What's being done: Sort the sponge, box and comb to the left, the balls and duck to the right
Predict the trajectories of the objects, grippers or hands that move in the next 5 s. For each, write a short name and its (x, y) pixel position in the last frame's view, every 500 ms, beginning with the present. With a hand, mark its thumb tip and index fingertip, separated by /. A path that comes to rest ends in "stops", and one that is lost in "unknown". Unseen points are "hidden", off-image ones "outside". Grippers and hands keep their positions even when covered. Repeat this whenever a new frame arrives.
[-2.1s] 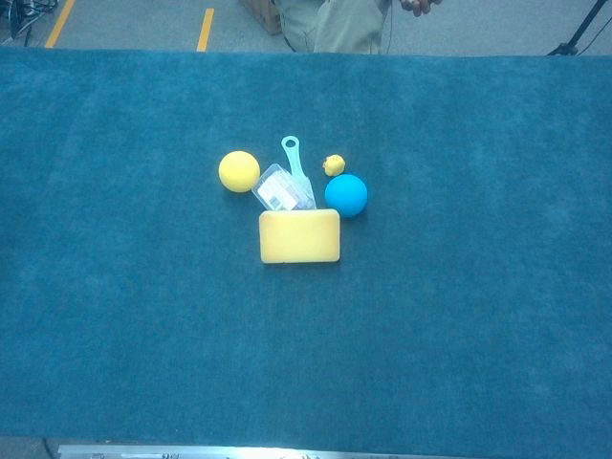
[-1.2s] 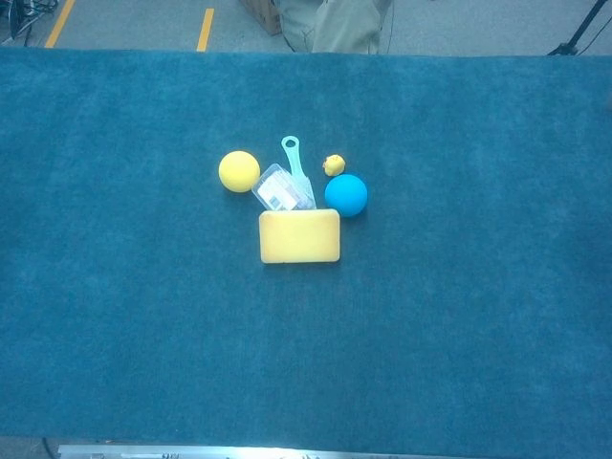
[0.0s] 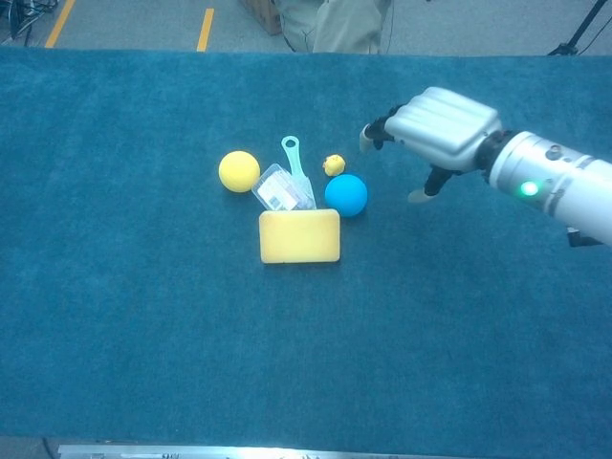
blue ball: (346, 195) (346, 195) (346, 195) (372, 189) (397, 180) (390, 181) (399, 188) (403, 190) stops
yellow sponge: (299, 236) (299, 236) (299, 236) (299, 236) (299, 236) (299, 236) (299, 236) (299, 236) (299, 236) (301, 237) (315, 243)
right robot hand: (410, 198)/(363, 149) (378, 209)/(335, 165) (368, 219)/(326, 179) (388, 209)/(352, 170) (414, 200)/(376, 159) (404, 204)/(348, 143) (361, 211)/(293, 144) (324, 234)/(250, 175) (305, 249)/(232, 199) (307, 258)/(241, 214) (314, 263)/(273, 235)

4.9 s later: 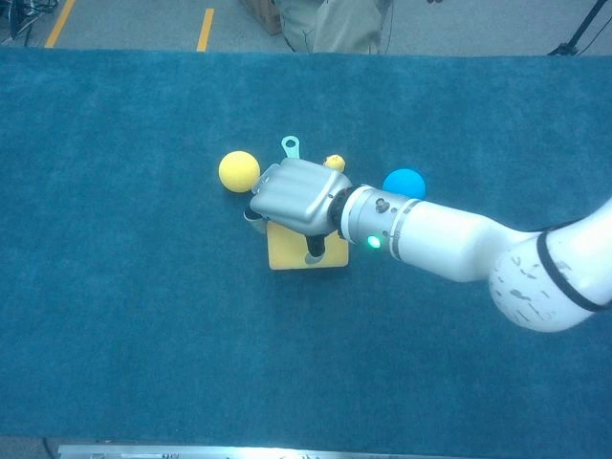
yellow sponge: (307, 242) (344, 248) (374, 254) (385, 257) (367, 244) (294, 228) (235, 232) (191, 230) (182, 223) stops
right robot hand: (308, 260)/(264, 230) (339, 275)/(307, 251) (372, 283)/(348, 261) (382, 286)/(370, 266) (356, 270)/(361, 247) (283, 252)/(288, 222) (221, 257)/(223, 227) (212, 243)/(180, 203) (241, 213)/(191, 167) (258, 196)/(215, 151) (253, 194)/(217, 154)

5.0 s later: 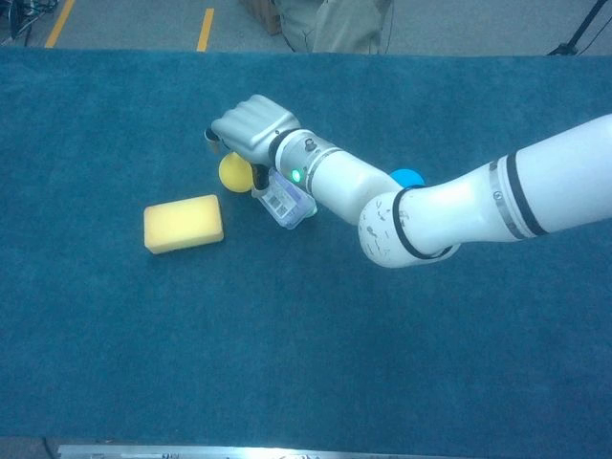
yellow ball: (239, 171) (251, 174) (258, 171) (296, 148) (368, 177) (407, 218) (405, 231) stops
clear plastic box: (284, 196) (290, 203) (294, 208) stops
right robot hand: (253, 194)/(217, 154) (249, 200)/(229, 170) (249, 193)/(235, 166) (286, 173)/(272, 142) (363, 204)/(344, 172) (407, 246)/(383, 218) (407, 258)/(378, 231) (407, 250)/(362, 215) (408, 214)/(366, 172) (380, 182)/(353, 138) (326, 167)/(319, 130)

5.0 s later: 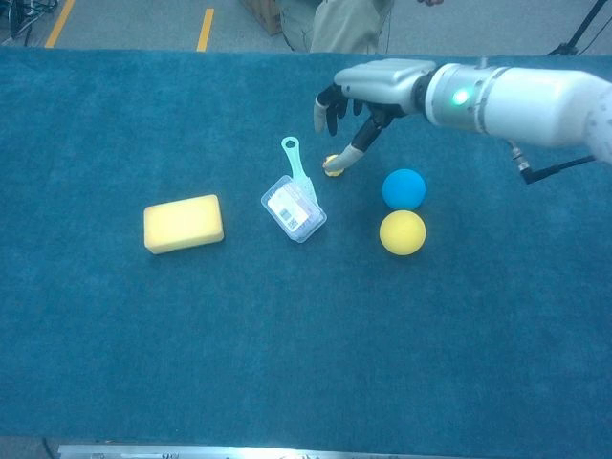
yellow rubber duck: (334, 165) (334, 165) (335, 165) (362, 181) (348, 205) (350, 200) (350, 200) (350, 200) (350, 200) (350, 200) hidden
clear plastic box: (294, 208) (294, 208) (294, 208) (294, 208) (294, 208) (294, 208) (282, 217) (280, 219) (280, 219) (270, 227) (251, 248)
mint green comb: (299, 177) (299, 177) (299, 177) (299, 177) (299, 177) (299, 177) (299, 177) (299, 177) (299, 177) (278, 188) (246, 210)
right robot hand: (326, 167)/(319, 130) (317, 177)/(313, 142) (317, 190)/(316, 160) (352, 202)/(346, 172) (328, 197)/(317, 159) (321, 225)/(307, 186) (299, 240)/(287, 201) (274, 234)/(264, 195) (299, 223)/(294, 187) (291, 232)/(285, 195) (259, 249)/(252, 211)

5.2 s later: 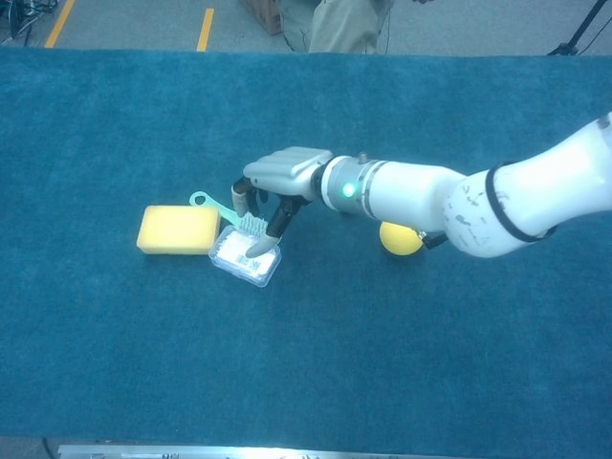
yellow sponge: (179, 229) (179, 229) (179, 229) (179, 229) hidden hidden (178, 229) (153, 222) (134, 216) stops
clear plastic box: (245, 256) (245, 256) (245, 256) (245, 256) (245, 256) (245, 256) (244, 256) (217, 241) (198, 229) stops
mint green comb: (236, 217) (236, 217) (236, 217) (236, 217) (236, 217) (236, 217) (236, 217) (237, 216) (238, 214) (238, 214) (226, 209)
left robot hand: outside outside (87, 230)/(129, 169) (140, 266)/(184, 208) (207, 311)/(252, 260) (230, 325)/(273, 279) (235, 326)/(275, 280) (215, 299)/(249, 254) (219, 278)/(250, 235) (241, 272)/(268, 232) (234, 263)/(257, 225)
right robot hand: (249, 253)/(241, 215) (316, 191)/(308, 147) (429, 140)/(422, 88) (495, 133)/(490, 80) (520, 140)/(515, 91) (531, 145)/(526, 97) (536, 146)/(531, 99) (538, 146)/(534, 99) (544, 147)/(540, 101) (549, 150)/(546, 105) (552, 152)/(549, 106)

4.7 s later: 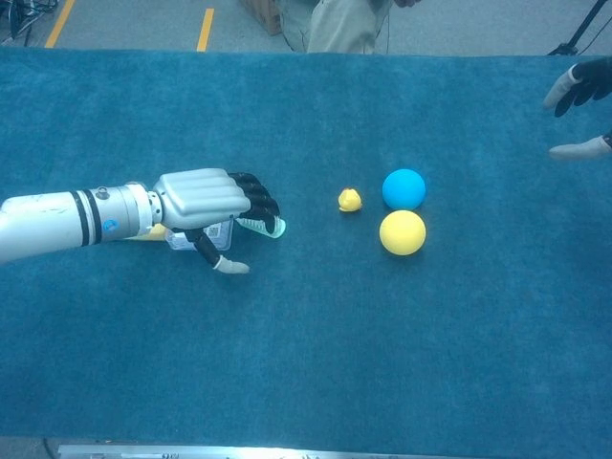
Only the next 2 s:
mint green comb: (238, 214) (216, 204) (208, 194) stops
left robot hand: (247, 270)/(271, 231) (223, 256)/(245, 219) (212, 225)/(229, 187) (136, 179)/(173, 126) (12, 145)/(19, 70)
right robot hand: (551, 152)/(547, 107) (554, 151)/(550, 105) (559, 146)/(555, 99) (602, 143)/(594, 88) outside

